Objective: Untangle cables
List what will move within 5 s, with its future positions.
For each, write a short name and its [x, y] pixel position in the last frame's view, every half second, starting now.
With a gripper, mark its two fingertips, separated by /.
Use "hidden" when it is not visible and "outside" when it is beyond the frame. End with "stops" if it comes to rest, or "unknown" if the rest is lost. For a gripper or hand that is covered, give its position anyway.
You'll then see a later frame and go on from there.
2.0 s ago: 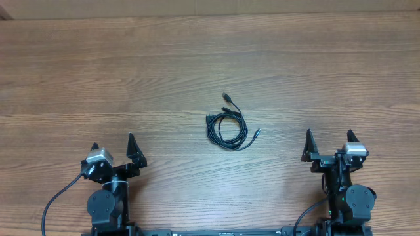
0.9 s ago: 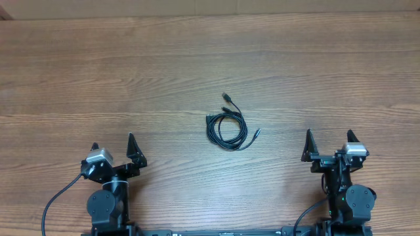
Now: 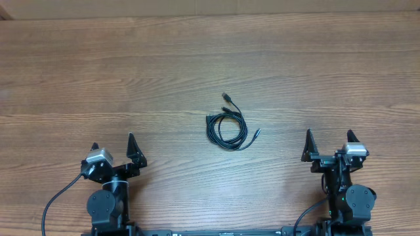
robot's left gripper: [97, 144]/[130, 135] [97, 144]/[130, 135] [97, 144]/[130, 135] [97, 144]/[130, 135] [105, 138]/[139, 134] [104, 141]/[148, 153] [109, 144]/[155, 166] [129, 131]/[168, 156] [120, 141]/[160, 155] [99, 136]/[142, 138] [132, 120]/[164, 123]
robot's right gripper: [310, 131]/[346, 130] [310, 131]/[346, 130] [310, 131]/[346, 130] [310, 131]/[346, 130] [307, 131]/[344, 130] [304, 139]/[347, 122] [322, 150]/[370, 130] [310, 181]/[352, 151] [309, 183]/[350, 153] [306, 187]/[346, 157] [306, 187]/[346, 157]

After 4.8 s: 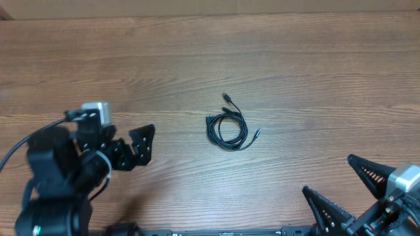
black cable bundle: [229, 127] [229, 127] [229, 127] [229, 127] [229, 127] [231, 129] [232, 130] [232, 130] [228, 120] [222, 107] [215, 103]
robot's left gripper: [120, 126]/[155, 126] [149, 111]/[180, 118] [185, 98]/[215, 114] [194, 94]/[221, 109] [211, 109]/[234, 125] [219, 117]/[234, 130] [214, 115]/[228, 126] [217, 119]/[224, 124] [220, 122]/[220, 122] [209, 110]/[209, 110] [205, 89]/[206, 89]
robot's right gripper: [306, 187]/[346, 157] [306, 187]/[346, 157] [305, 190]/[343, 161] [304, 191]/[342, 162] [304, 191]/[342, 162] [304, 191]/[342, 162] [304, 191]/[342, 162] [304, 191]/[342, 163] [305, 190]/[343, 162] [309, 164]/[350, 146] [302, 159]/[339, 142]

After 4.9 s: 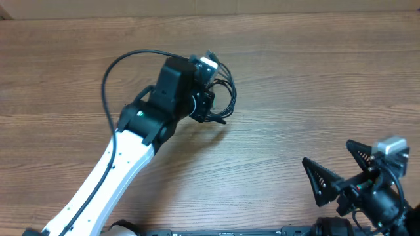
black cable bundle: [217, 96] [207, 129] [205, 135] [205, 135] [205, 135] [205, 135] [205, 135] [205, 135] [208, 135] [213, 131] [221, 111]
robot's left gripper: [206, 90]/[207, 90] [205, 90]/[207, 91] [195, 107]/[205, 111] [193, 123]/[202, 126] [188, 133]/[197, 137] [186, 129]/[196, 134] [180, 121]/[189, 127] [181, 127]/[190, 133] [189, 132]/[189, 132] [190, 131]/[191, 131] [210, 102]/[210, 102]
robot's right gripper: [305, 159]/[343, 142] [295, 161]/[329, 144] [283, 167]/[310, 152] [279, 171]/[304, 155] [278, 174]/[303, 158] [278, 175]/[303, 157] [278, 175]/[303, 157] [278, 175]/[303, 157] [278, 175]/[303, 157] [278, 176]/[302, 155] [279, 161]/[305, 136]

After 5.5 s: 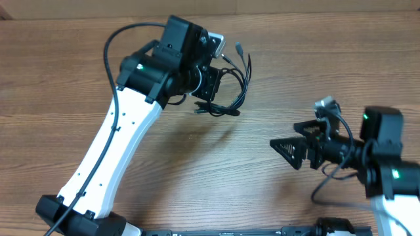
black cable bundle: [228, 90] [229, 92] [229, 93] [230, 91] [230, 84] [230, 76] [210, 90] [196, 119] [201, 115] [203, 115] [206, 110]
robot's left gripper: [217, 81]/[218, 81] [223, 71]/[223, 71] [218, 81]/[218, 81] [226, 80]/[226, 80] [211, 78]/[212, 78] [198, 83]/[198, 83] [194, 86]/[195, 86] [194, 85]/[194, 85] [200, 89]/[200, 89] [194, 94]/[194, 94] [191, 101]/[191, 102]
robot's right gripper: [271, 142]/[290, 126] [247, 149]/[250, 123] [229, 131]/[236, 98] [232, 102]/[232, 102] [256, 84]/[256, 84] [302, 70]/[302, 70] [274, 67]/[297, 65] [232, 96]/[240, 91] [209, 109]/[210, 109] [209, 109]/[209, 109] [210, 101]/[210, 101]

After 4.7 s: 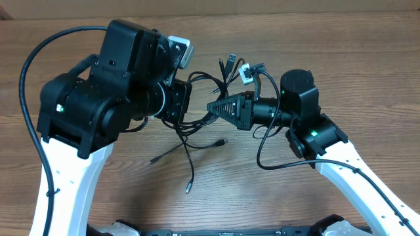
black cable bundle: [203, 114] [209, 108] [223, 108] [247, 107] [295, 98] [299, 107] [304, 115] [296, 123] [276, 125] [266, 125] [265, 125]
robot's left gripper: [187, 96]/[187, 97] [192, 107]/[192, 107] [194, 106]/[194, 106] [200, 116]/[200, 116] [177, 121]/[177, 121] [165, 119]/[166, 119] [166, 113]/[180, 117] [201, 108]/[213, 112] [225, 104]/[235, 109] [227, 96]/[239, 105] [229, 93]/[238, 106]
robot's right gripper: [209, 106]/[209, 106] [216, 98]/[216, 98] [231, 92]/[231, 92] [271, 79]/[271, 79] [326, 71]/[326, 71] [333, 78]/[333, 78] [326, 83]/[326, 83] [321, 85]/[321, 85] [286, 92]/[286, 91] [275, 93]/[275, 93] [270, 96]/[270, 96]

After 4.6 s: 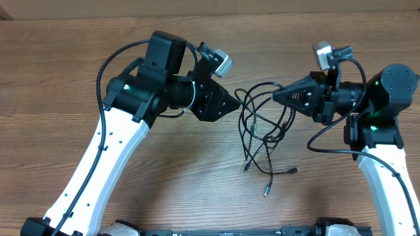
black cable bundle: [265, 125] [264, 126] [264, 126] [267, 122] [292, 110] [316, 103] [278, 123] [204, 157] [175, 170] stops
robot's left gripper: [228, 94]/[239, 105] [229, 93]/[239, 107] [244, 107]/[244, 108] [239, 112]/[239, 112] [230, 117]/[230, 117] [199, 116]/[199, 116] [133, 128]/[134, 128] [143, 115]/[145, 116] [138, 128]/[154, 136] [147, 147]/[155, 149] [152, 147]/[164, 149]
robot's right gripper: [272, 95]/[272, 95] [270, 96]/[270, 96] [270, 94]/[270, 93] [279, 85]/[279, 85] [343, 65]/[343, 65] [390, 67]/[390, 67] [402, 68]/[414, 66] [337, 76]/[341, 63] [271, 103]/[266, 81] [275, 103]/[273, 68] [308, 69]/[332, 62]

